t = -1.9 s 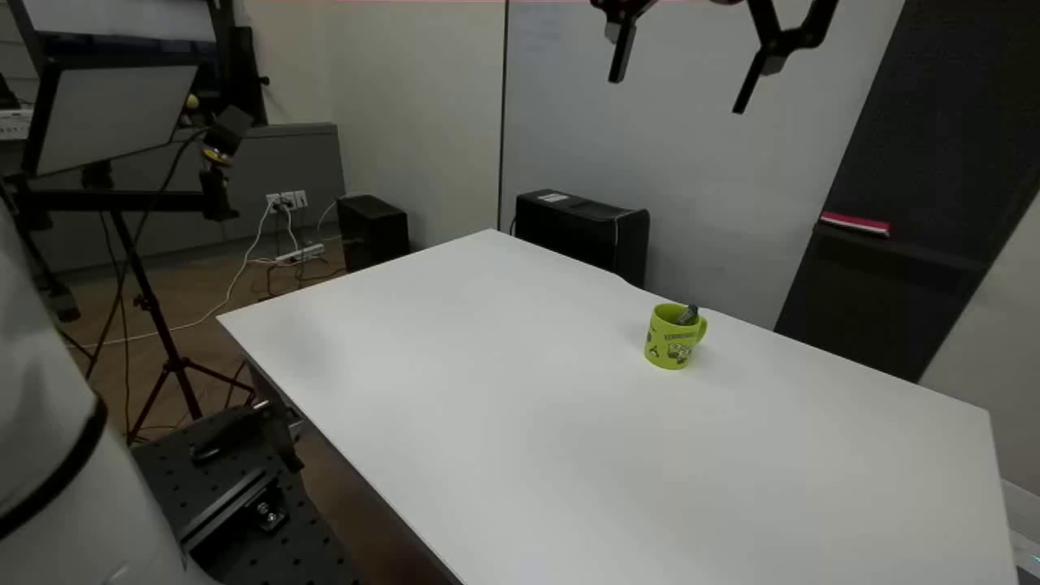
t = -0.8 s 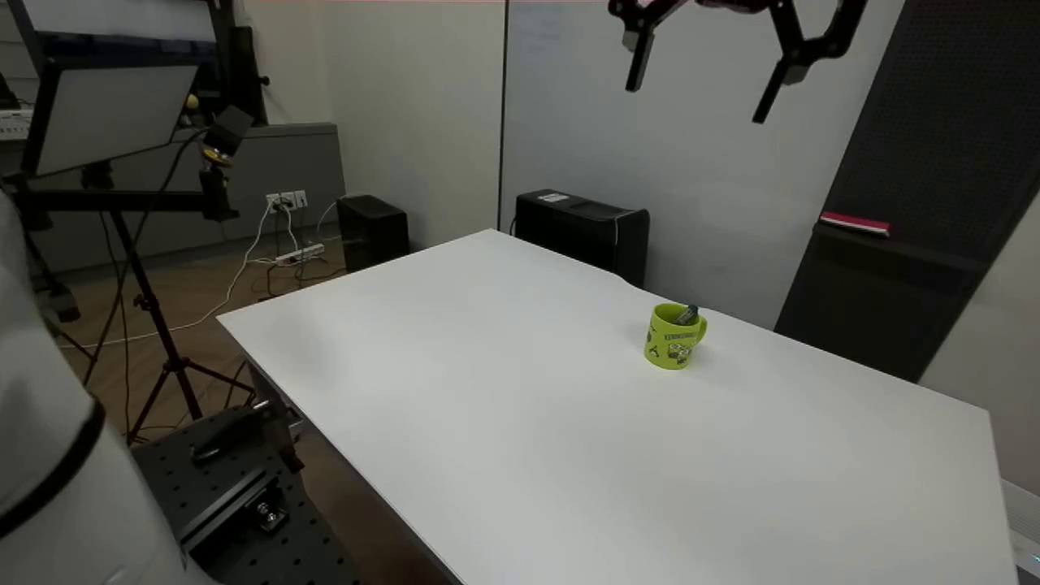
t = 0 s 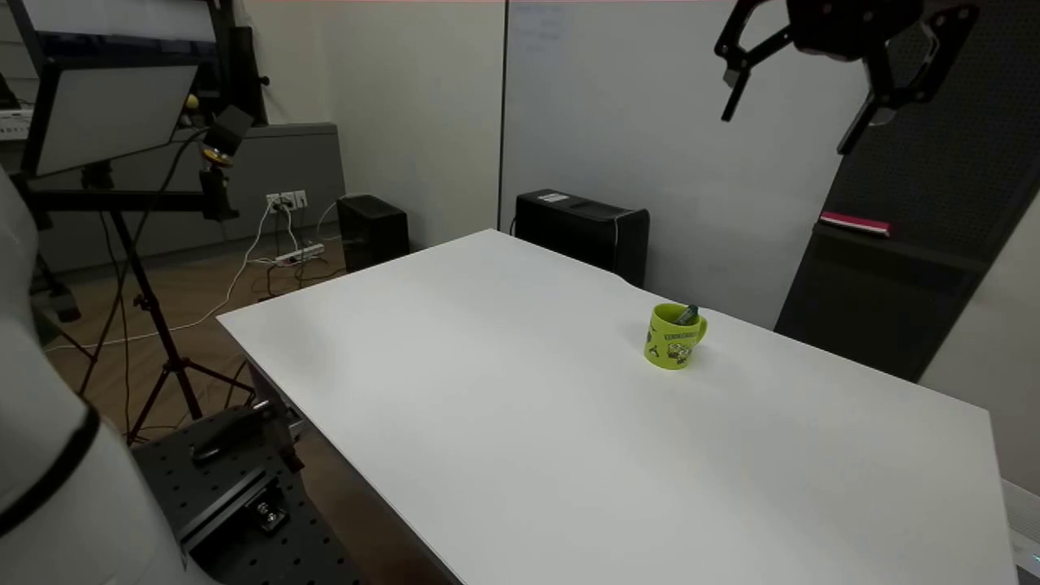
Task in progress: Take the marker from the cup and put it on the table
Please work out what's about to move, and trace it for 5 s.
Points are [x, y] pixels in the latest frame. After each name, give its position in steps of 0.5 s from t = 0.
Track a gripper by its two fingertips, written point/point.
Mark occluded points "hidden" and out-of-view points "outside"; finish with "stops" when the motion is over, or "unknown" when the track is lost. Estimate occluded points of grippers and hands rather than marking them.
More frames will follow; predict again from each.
black robot gripper: [725, 119]/[842, 153] [767, 134]/[877, 165] [769, 155]/[867, 187] [769, 176]/[854, 210] [754, 190]/[832, 224] [743, 193]/[817, 223] [740, 191]/[810, 216] [738, 186]/[806, 205] [738, 184]/[804, 198] [737, 186]/[803, 201] [714, 210]/[776, 226]

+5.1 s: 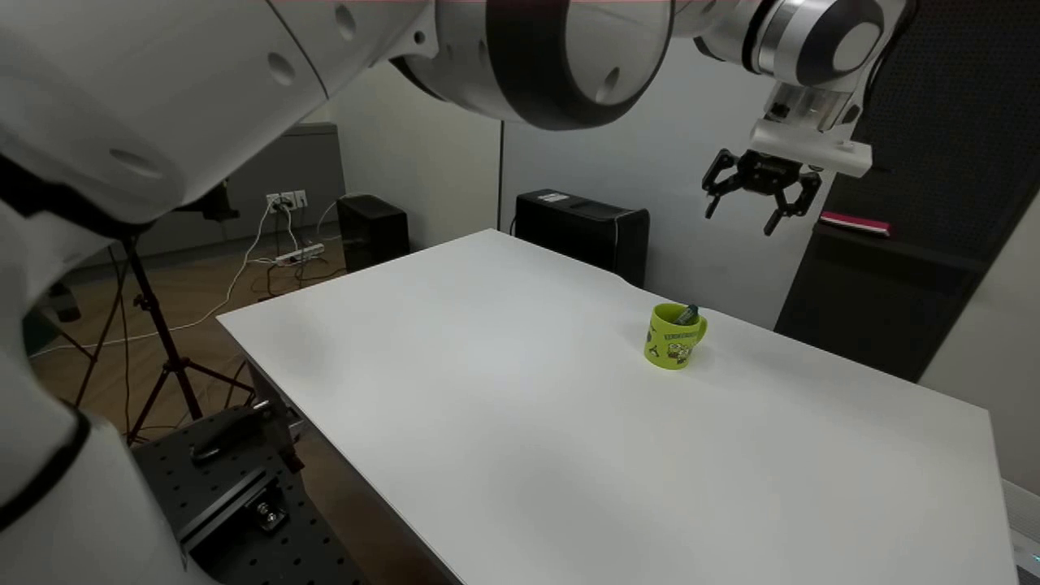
black robot gripper: [707, 218]/[767, 234] [683, 235]/[738, 253] [673, 253]/[725, 271] [668, 270]/[720, 290] [665, 283]/[715, 302] [660, 290]/[709, 308] [656, 292]/[705, 310] [657, 295]/[701, 312] [661, 302]/[691, 314] [669, 307]/[680, 312] [670, 309]/[681, 313]

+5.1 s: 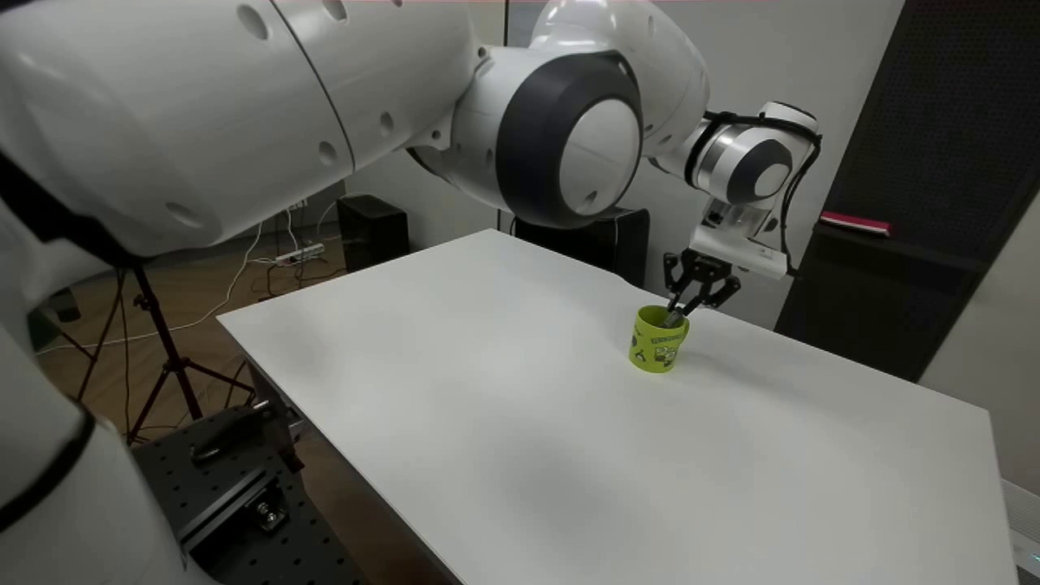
green marker: [660, 333] [660, 320] [662, 296] [654, 274] [634, 255] [602, 249] [560, 258] [535, 272] [524, 289] [518, 303] [515, 319]
black robot gripper: [670, 309]/[681, 314] [670, 292]/[682, 297] [671, 268]/[684, 273] [663, 244]/[677, 249] [643, 225]/[657, 230] [611, 219]/[625, 225] [569, 233]/[581, 239] [546, 249]/[557, 255] [534, 265]/[546, 273] [528, 278]/[541, 287] [527, 280]/[548, 293]

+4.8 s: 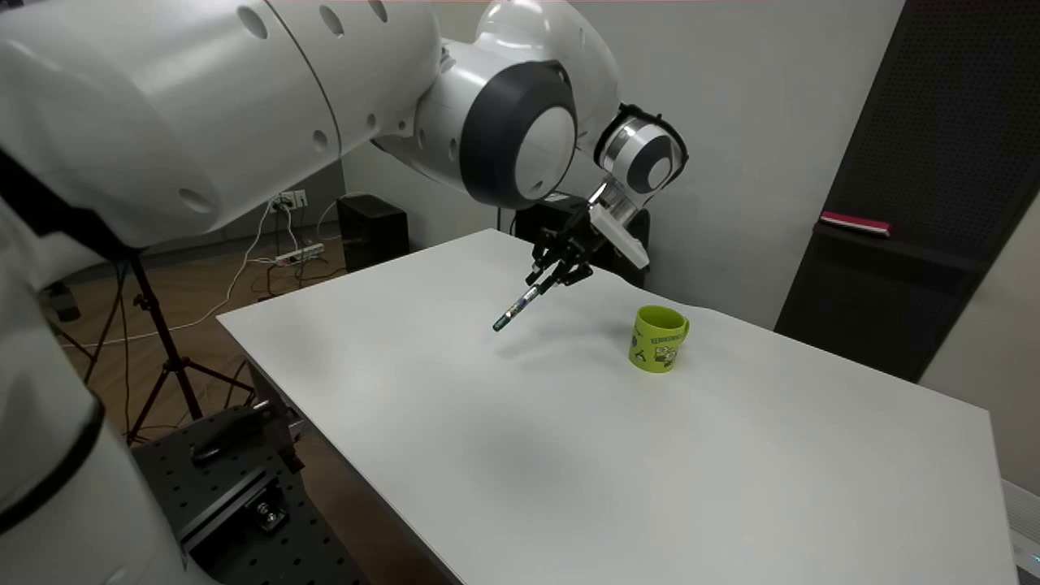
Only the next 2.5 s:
green marker: [515, 309] [515, 334] [515, 343] stops
black robot gripper: [526, 283]/[541, 292] [528, 275]/[558, 295] [552, 260]/[591, 279] [581, 244]/[625, 259] [598, 234]/[648, 250] [608, 229]/[660, 245]

